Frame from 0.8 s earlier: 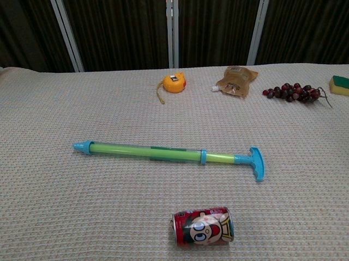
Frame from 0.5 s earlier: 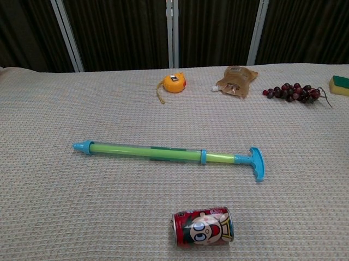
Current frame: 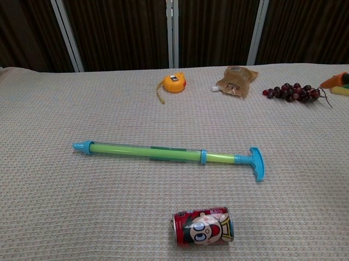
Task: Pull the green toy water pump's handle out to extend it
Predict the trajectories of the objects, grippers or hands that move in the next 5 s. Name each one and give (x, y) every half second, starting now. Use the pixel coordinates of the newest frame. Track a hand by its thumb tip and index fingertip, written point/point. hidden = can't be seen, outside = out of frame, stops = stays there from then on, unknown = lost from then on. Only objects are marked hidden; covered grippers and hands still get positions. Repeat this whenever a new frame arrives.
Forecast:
left robot hand: outside outside outside outside outside outside outside (70, 169)/(85, 140) (95, 178)/(109, 150) (100, 174)/(107, 156) (100, 169)/(105, 154)
right robot hand: (348, 125)/(320, 86) (257, 165)/(230, 134) (253, 169)/(235, 144) (249, 171)/(239, 152) (243, 167)/(234, 152) (237, 160)/(230, 151) (238, 158)/(231, 149) (239, 155)/(233, 147) (239, 153)/(233, 146) (242, 151)/(235, 143) (242, 148)/(236, 140)

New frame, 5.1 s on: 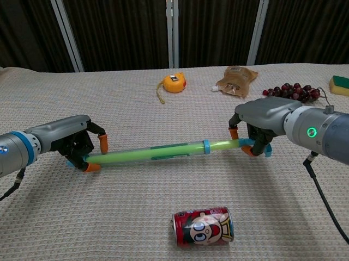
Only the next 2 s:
green toy water pump: (171, 151) (168, 136) (167, 126) (171, 117) (174, 140)
left robot hand: (100, 167)/(104, 153) (80, 159)/(82, 146) (59, 155)/(62, 143) (49, 152)/(51, 140) (47, 156)/(65, 102)
right robot hand: (242, 147)/(236, 139) (262, 125)/(256, 117) (286, 108)/(280, 99) (306, 92)/(301, 84) (316, 126)/(288, 77)

